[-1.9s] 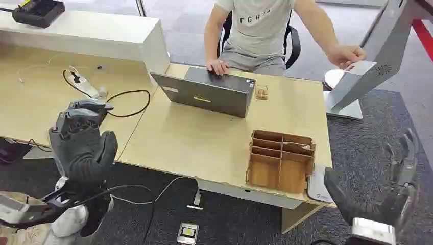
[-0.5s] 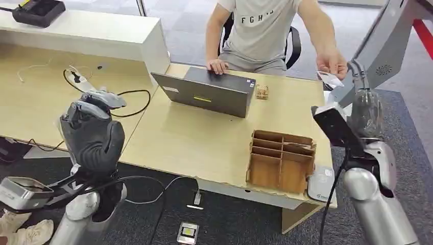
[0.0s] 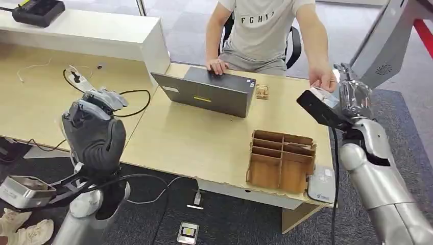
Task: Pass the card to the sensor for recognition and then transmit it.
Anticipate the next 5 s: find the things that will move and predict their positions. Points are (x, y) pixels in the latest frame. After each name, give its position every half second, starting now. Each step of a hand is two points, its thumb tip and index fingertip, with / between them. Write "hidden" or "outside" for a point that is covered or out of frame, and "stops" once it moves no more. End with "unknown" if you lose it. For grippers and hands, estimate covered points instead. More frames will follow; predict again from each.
white card: (324, 97) (321, 106) (320, 110) (334, 117) (359, 141) (371, 163) (357, 174) (351, 183) (361, 173) (371, 164) (367, 140)
left robot hand: (118, 122)/(126, 104) (118, 122)/(126, 106) (117, 124)/(124, 108) (115, 126)/(123, 112) (114, 126)/(121, 116) stops
right robot hand: (321, 102)/(336, 70) (321, 110)/(327, 99) (321, 114)/(325, 108) (333, 120)/(337, 115) (357, 145)/(361, 139) (367, 166)/(371, 159) (354, 176)/(357, 169) (349, 186)/(352, 178) (359, 176)/(362, 169) (368, 166)/(372, 159) (365, 143)/(368, 136)
human hand on the right: (324, 87)/(332, 90) (326, 97)/(334, 97) (327, 101)/(336, 98) (301, 94)/(306, 96) (293, 94)/(298, 98) stops

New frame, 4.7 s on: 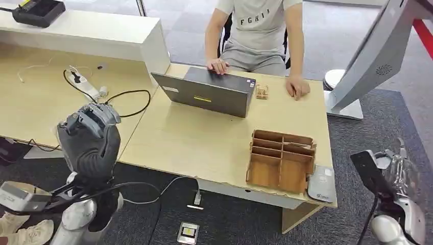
white card: (375, 160) (361, 127) (347, 93) (332, 91) (328, 93) (327, 95) (328, 85) (311, 86) (299, 89) (294, 93) (293, 92)
left robot hand: (112, 127)/(118, 120) (114, 125)/(122, 117) (116, 122)/(126, 113) (116, 122)/(126, 113) (116, 122)/(126, 113) (116, 121)/(127, 114) (118, 121)/(127, 114) (119, 124)/(128, 117) (118, 127)/(126, 121) (115, 130)/(121, 124) (115, 130)/(121, 124)
right robot hand: (372, 162)/(375, 156) (360, 130)/(364, 122) (347, 97)/(352, 89) (334, 95)/(338, 88) (332, 99)/(336, 93) (330, 101)/(336, 94) (321, 104)/(337, 81) (322, 125)/(346, 92) (320, 144)/(350, 103) (315, 159)/(349, 112) (311, 158)/(339, 115)
human hand on the right: (292, 95)/(296, 99) (292, 94)/(296, 98) (292, 94)/(296, 98) (301, 75)/(306, 83) (320, 87)/(332, 94) (322, 89)/(332, 99) (319, 76)/(324, 83) (306, 79)/(315, 83) (297, 86)/(307, 91) (293, 95)/(302, 102) (290, 94)/(298, 101)

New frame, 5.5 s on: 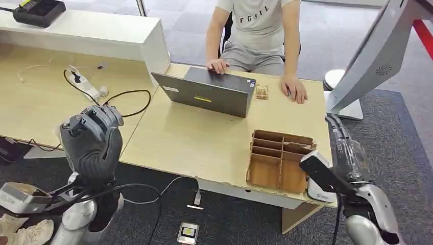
right robot hand: (307, 157)/(328, 118) (309, 159)/(332, 129) (304, 157)/(323, 128) (296, 158)/(313, 129) (290, 158)/(304, 129) (289, 154)/(303, 124) (285, 148)/(297, 116) (286, 147)/(297, 117) (296, 147)/(305, 126) (302, 153)/(308, 144) (302, 155)/(307, 145)

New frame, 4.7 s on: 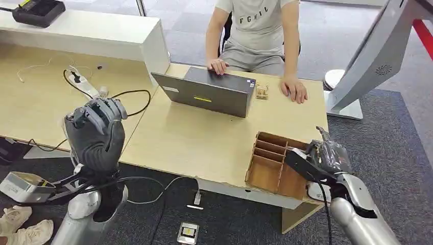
brown card: (302, 154) (303, 154) (302, 154) (302, 152) (301, 147) (301, 141) (306, 121) (313, 94) (313, 81) (314, 78) (314, 74)
right robot hand: (302, 156)/(308, 149) (302, 154)/(306, 142) (298, 153)/(302, 136) (296, 151)/(300, 132) (298, 147)/(301, 131) (300, 142)/(303, 129) (307, 123)/(309, 110) (315, 96)/(318, 82) (313, 84)/(318, 69) (310, 88)/(320, 67) (307, 91)/(321, 64)
human hand on the right: (286, 94)/(294, 100) (286, 94)/(294, 100) (286, 94)/(294, 100) (286, 94)/(294, 100) (286, 94)/(294, 100) (286, 94)/(294, 100) (286, 94)/(293, 100) (285, 91)/(292, 98) (286, 84)/(292, 89) (298, 78)/(303, 83) (309, 73)/(315, 77)

